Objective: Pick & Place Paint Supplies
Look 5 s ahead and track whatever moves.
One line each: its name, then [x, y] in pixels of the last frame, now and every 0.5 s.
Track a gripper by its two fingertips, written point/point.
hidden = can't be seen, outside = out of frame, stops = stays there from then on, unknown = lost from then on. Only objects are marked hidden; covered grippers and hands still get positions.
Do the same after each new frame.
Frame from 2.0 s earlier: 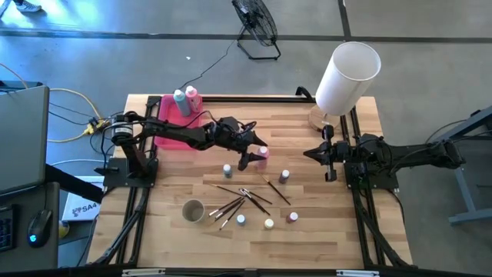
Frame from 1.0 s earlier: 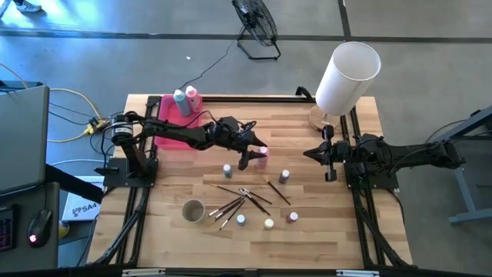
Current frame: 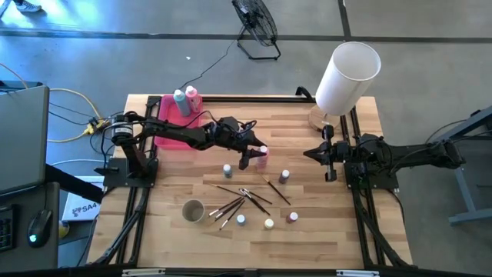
pink paint bottle: [262, 158] [262, 158] [262, 157] [259, 152] [246, 132] [217, 112] [186, 113] [168, 113] [170, 113] stops
robot's left gripper: [267, 148]/[267, 154] [267, 148]/[267, 154] [267, 148]/[267, 154] [264, 140]/[264, 145] [251, 121]/[252, 126] [214, 96]/[216, 102] [177, 99]/[182, 101] [161, 101]/[167, 102] [164, 100]/[171, 101] [167, 106]/[173, 106] [164, 107]/[171, 106]

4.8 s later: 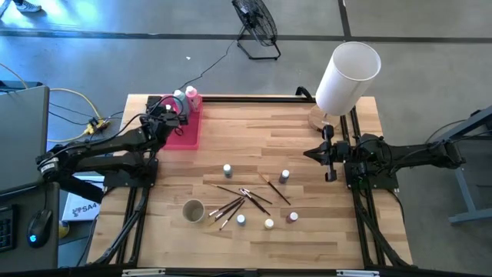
robot's left gripper: [166, 107]/[172, 106] [164, 107]/[172, 106] [161, 106]/[175, 106] [161, 98]/[178, 101] [179, 121]/[184, 124] [173, 127]/[173, 127] [176, 132]/[176, 132] [178, 130]/[178, 130] [176, 123]/[176, 123] [176, 116]/[176, 116] [172, 122]/[172, 122]

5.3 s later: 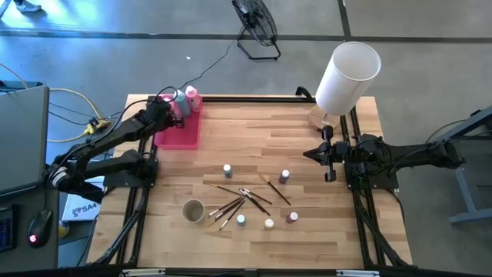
robot's left gripper: [172, 116]/[172, 116] [172, 115]/[172, 115] [181, 118]/[181, 118] [192, 121]/[192, 121] [206, 128]/[206, 128] [211, 144]/[211, 144] [211, 142]/[211, 143] [217, 137]/[217, 148] [218, 153]/[215, 164] [218, 153]/[214, 165] [223, 156]/[218, 168]

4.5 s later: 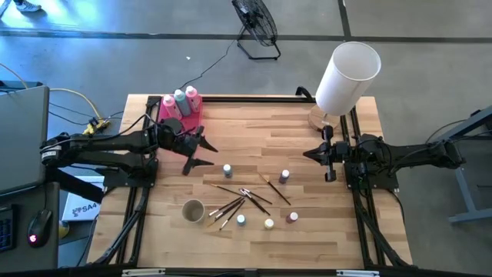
robot's left gripper: [218, 153]/[214, 165] [223, 156]/[218, 168] [227, 153]/[224, 164] [226, 158]/[223, 170] [230, 163]/[228, 174] [231, 166]/[229, 176] stops

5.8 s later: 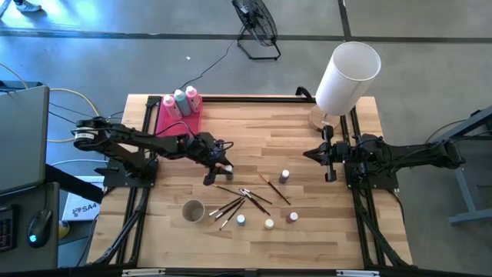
small dark green paint bottle: [229, 172] [219, 155] [210, 138] [200, 122] [178, 120] [169, 124] stops
robot's left gripper: [234, 168]/[232, 174] [234, 152]/[234, 158] [223, 126]/[225, 131] [199, 113]/[202, 118] [175, 111]/[180, 114] [166, 116]/[171, 118] [164, 116]/[169, 117] [164, 120]/[170, 121] [164, 120]/[169, 120] [162, 120]/[170, 120] [165, 114]/[174, 115]

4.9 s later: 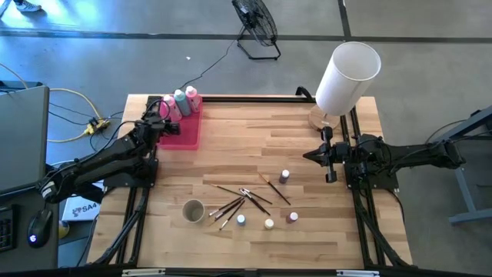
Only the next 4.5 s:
robot's left gripper: [162, 116]/[171, 116] [171, 108]/[179, 110] [189, 115]/[194, 120] [211, 134]/[212, 143] [216, 147]/[217, 157] [220, 153]/[219, 163] [236, 184]/[235, 190] [241, 207]/[240, 211] [242, 208]/[240, 213] [246, 207]/[242, 219]

